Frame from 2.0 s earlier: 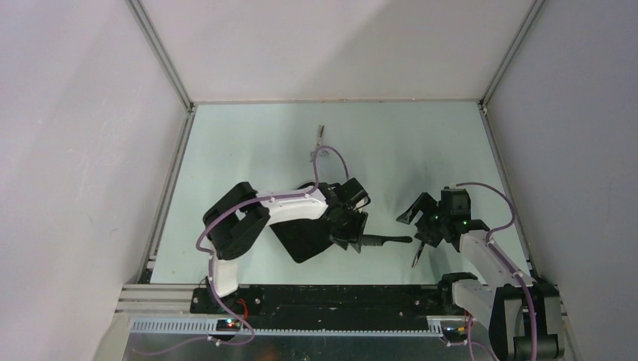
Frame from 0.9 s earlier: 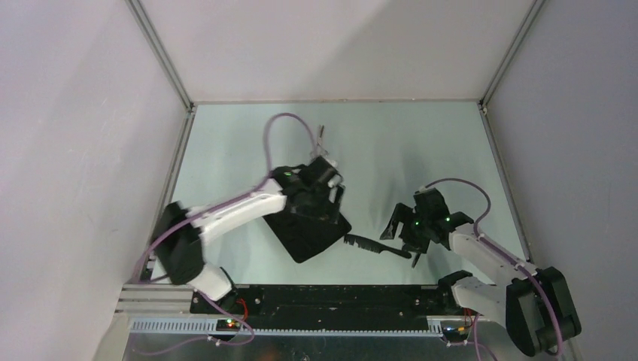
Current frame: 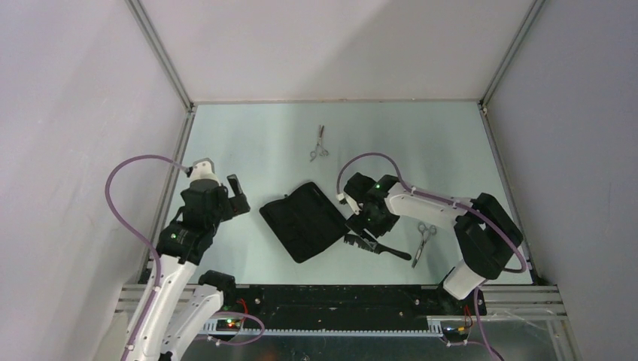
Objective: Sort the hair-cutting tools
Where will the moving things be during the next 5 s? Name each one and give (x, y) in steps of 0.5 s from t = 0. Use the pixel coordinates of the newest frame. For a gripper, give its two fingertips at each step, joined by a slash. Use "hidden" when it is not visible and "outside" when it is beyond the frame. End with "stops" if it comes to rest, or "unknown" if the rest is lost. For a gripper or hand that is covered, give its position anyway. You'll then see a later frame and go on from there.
robot's left gripper: (214, 205)/(243, 196) (207, 204)/(237, 193) (207, 203)/(237, 193) (207, 203)/(237, 193) (207, 203)/(237, 193) (207, 203)/(237, 193) (207, 203)/(237, 193) (207, 202)/(237, 192) (208, 202)/(237, 192) (214, 202)/(244, 193) (268, 196)/(296, 194)
robot's right gripper: (373, 246)/(387, 230) (371, 253)/(379, 238) (383, 240)/(385, 238) (386, 236)/(393, 230) (383, 238)/(392, 230) (380, 249)/(391, 236) (385, 245)/(391, 239) (384, 235)/(385, 235) (376, 223)/(388, 218) (386, 252)/(401, 251) (385, 249)/(395, 250)

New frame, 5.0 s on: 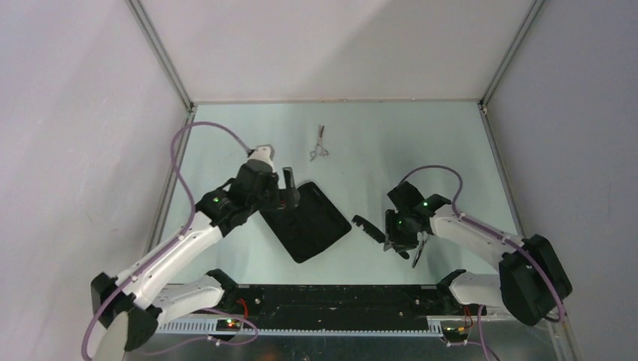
robot's left gripper: (269, 196)/(297, 194) (318, 200)/(346, 201) (328, 207)/(354, 207) (338, 204)/(363, 203) (351, 205)/(374, 201) (356, 204)/(377, 200) (347, 209)/(370, 204) (346, 210)/(370, 204) (350, 210)/(372, 204) (352, 219)/(369, 211) (354, 217)/(368, 210)
robot's right gripper: (385, 248)/(396, 249) (396, 243)/(403, 245) (391, 251)/(396, 252) (398, 257)/(398, 258) (395, 260)/(395, 260) (390, 262)/(390, 262) (395, 254)/(397, 255) (399, 258)/(404, 259) (400, 260)/(401, 261) stops

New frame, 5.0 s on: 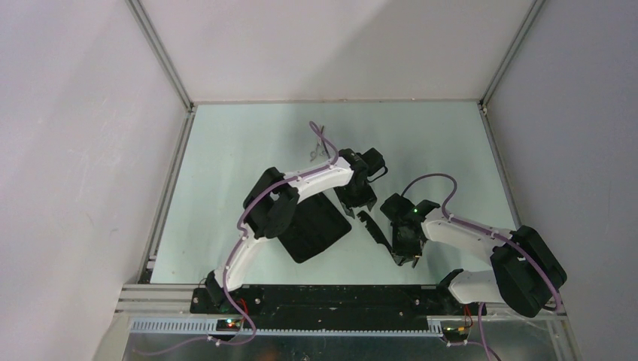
black comb: (379, 236) (379, 236) (379, 236) (379, 237) (378, 238) (377, 239) (377, 239) (366, 241) (348, 238) stops
robot's left gripper: (354, 217)/(368, 210) (353, 216)/(365, 211) (354, 216)/(364, 212) (354, 217)/(365, 211) (355, 216)/(362, 213) (356, 216)/(362, 212) (356, 216)/(362, 212) (356, 215)/(361, 211) (360, 212)/(360, 212) (339, 202)/(354, 196) (272, 212)/(300, 201)
robot's right gripper: (398, 261)/(400, 262) (398, 261)/(400, 262) (398, 261)/(400, 262) (398, 261)/(400, 261) (398, 260)/(399, 260) (390, 249)/(396, 249) (378, 235)/(391, 237) (370, 232)/(382, 235) (366, 234)/(369, 235) (374, 224)/(384, 226) (345, 208)/(356, 207)

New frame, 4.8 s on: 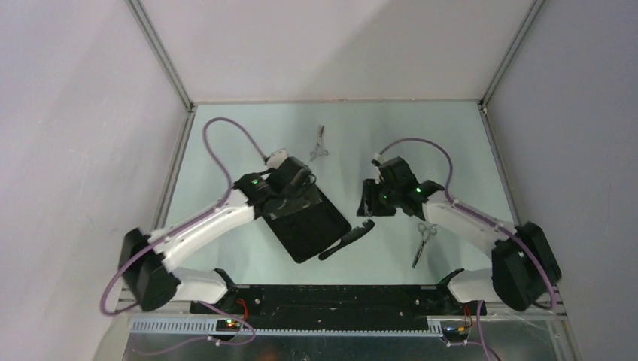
robot's left gripper: (288, 208)/(315, 198) (253, 220)/(281, 209) (249, 219)/(278, 212) (278, 225)/(306, 230) (313, 237)/(327, 247) (320, 251)/(322, 253) (322, 257)/(322, 257) (320, 260)/(320, 260) (323, 252)/(324, 252) (323, 256)/(324, 256) (325, 257)/(325, 257)
robot's right gripper: (358, 214)/(369, 213) (336, 214)/(342, 213) (325, 202)/(325, 202) (320, 195)/(325, 197) (355, 171)/(378, 176) (364, 198)/(389, 205) (366, 207)/(392, 217) (363, 210)/(389, 221) (364, 208)/(389, 221) (365, 210)/(387, 223) (366, 215)/(381, 226)

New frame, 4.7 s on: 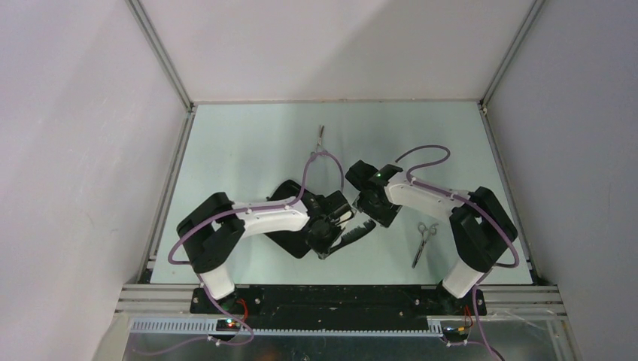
black comb: (348, 238) (349, 238) (350, 238) (350, 238) (349, 245) (343, 233) (342, 226) stops
robot's left gripper: (324, 257)/(325, 257) (326, 260)/(326, 260) (317, 247)/(326, 252) (312, 239)/(323, 243) (311, 239)/(323, 244) (314, 239)/(324, 243) (318, 247)/(326, 251) (326, 240)/(331, 242) (326, 242)/(327, 243) stops
robot's right gripper: (363, 211)/(382, 223) (369, 218)/(381, 228) (370, 216)/(382, 227) (375, 228)/(386, 240) (375, 229)/(380, 235) (367, 216)/(371, 219) (366, 206)/(367, 206) (366, 205)/(370, 205) (358, 194)/(383, 199) (356, 196)/(380, 202) (354, 203)/(376, 210)

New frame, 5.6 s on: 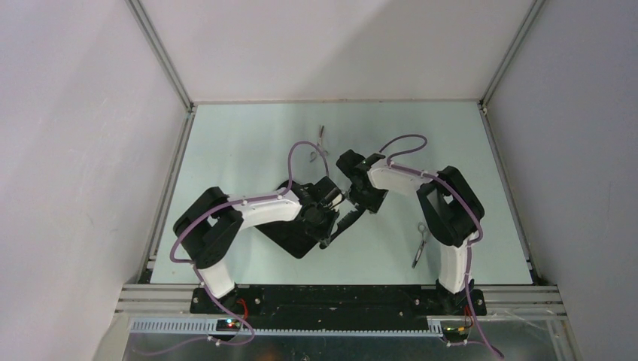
robot's left gripper: (327, 243)/(328, 243) (327, 243)/(329, 244) (322, 238)/(333, 242) (329, 230)/(344, 234) (326, 223)/(342, 224) (319, 212)/(336, 212) (308, 193)/(326, 189) (250, 184)/(277, 174) (223, 198)/(252, 189) (233, 200)/(261, 192) (282, 207)/(305, 202)
robot's right gripper: (357, 203)/(372, 211) (359, 204)/(366, 208) (359, 204)/(366, 207) (353, 202)/(359, 206) (345, 200)/(347, 201) (345, 199)/(349, 201) (345, 198)/(364, 203) (331, 197)/(352, 198) (332, 202)/(349, 201) (336, 201)/(345, 201) (339, 202)/(347, 204)

